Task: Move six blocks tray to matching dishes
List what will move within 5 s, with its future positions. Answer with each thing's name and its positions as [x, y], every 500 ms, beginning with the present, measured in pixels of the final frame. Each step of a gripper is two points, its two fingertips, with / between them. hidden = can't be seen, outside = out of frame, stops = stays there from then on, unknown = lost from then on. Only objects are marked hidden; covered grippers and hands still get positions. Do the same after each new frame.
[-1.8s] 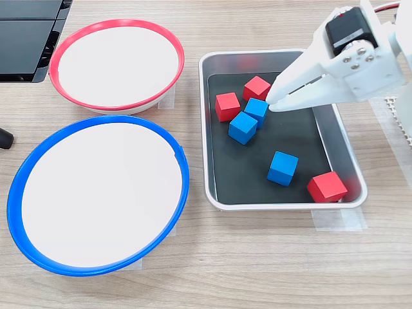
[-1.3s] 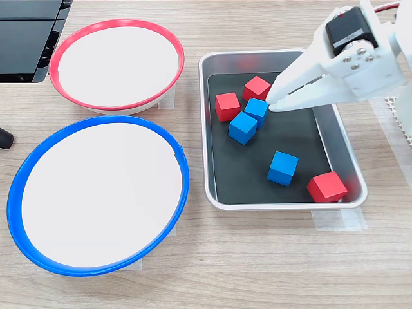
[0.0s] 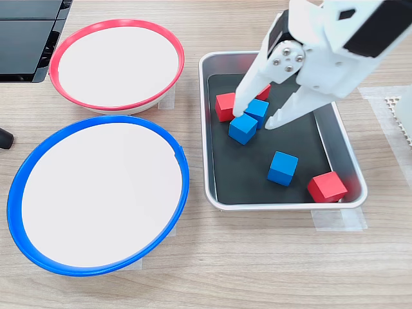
blue cube: [243, 128] [243, 128] [247, 131] [186, 141] [130, 162] [96, 192] [96, 192] [96, 192] [96, 192] [87, 184] [82, 179]
blue cube: [283, 169] [283, 169] [283, 169] [283, 169] [283, 169] [283, 169] [283, 169] [283, 162] [237, 143] [140, 180] [95, 212]
gripper: [259, 128]/[237, 118] [263, 136]/[234, 123] [260, 142]/[238, 133] [260, 124]/[249, 121] [134, 192]/[113, 194] [274, 117]/[274, 117] [321, 151]/[298, 186] [288, 152]/[281, 171] [299, 122]/[295, 131] [148, 173]/[129, 180] [226, 121]/[225, 121]

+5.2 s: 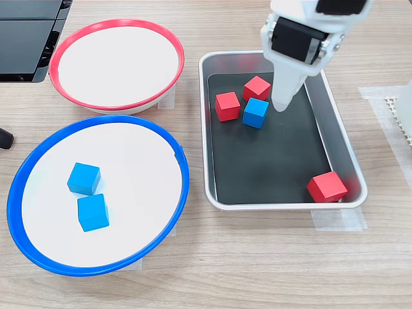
blue cube: [93, 212] [93, 212] [93, 212] [93, 212] [91, 212] [81, 212] [75, 212] stops
blue cube: [256, 113] [256, 113] [260, 111] [246, 114] [138, 143] [118, 181] [106, 204] stops
red cube: [227, 107] [227, 107] [227, 107] [227, 107] [227, 107] [227, 107] [227, 107] [233, 106] [240, 98] [161, 82] [113, 73]
red cube: [256, 90] [256, 90] [246, 87] stops
gripper: [288, 98]/[282, 107] [273, 113]/[266, 131] [253, 106]/[251, 113] [229, 102]/[218, 105] [148, 145]/[119, 146] [245, 106]/[244, 106] [252, 108]/[228, 119] [235, 105]/[217, 110] [258, 84]/[248, 86] [145, 51]/[117, 34] [223, 39]/[223, 39]

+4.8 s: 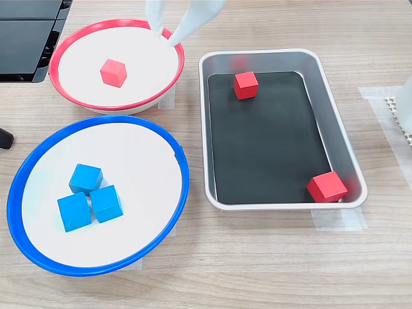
red cube: [246, 86] [246, 86] [246, 86] [246, 86] [248, 93] [245, 96] [174, 60] [134, 53] [127, 73] [119, 92] [119, 92]
gripper: [168, 42]/[166, 40] [264, 63]/[263, 63] [271, 77]/[252, 52] [258, 88]/[240, 66] [261, 103]/[249, 90] [255, 102]/[248, 96] [159, 32]/[150, 23] [172, 48]/[165, 44] [306, 120]/[289, 126] [314, 150]/[292, 160] [325, 167]/[301, 184]

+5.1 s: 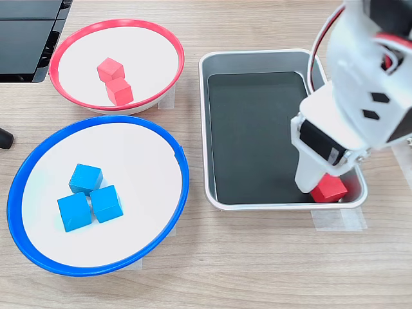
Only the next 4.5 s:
red cube: [327, 188] [327, 188] [267, 136] [207, 84] [154, 45] [130, 62] [106, 80] [101, 83] stops
gripper: [329, 171]/[306, 188] [326, 180]/[302, 193] [322, 190]/[300, 198] [314, 168]/[304, 172] [136, 25]/[125, 18] [155, 31]/[152, 30] [258, 85]/[258, 85] [275, 106]/[275, 106] stops

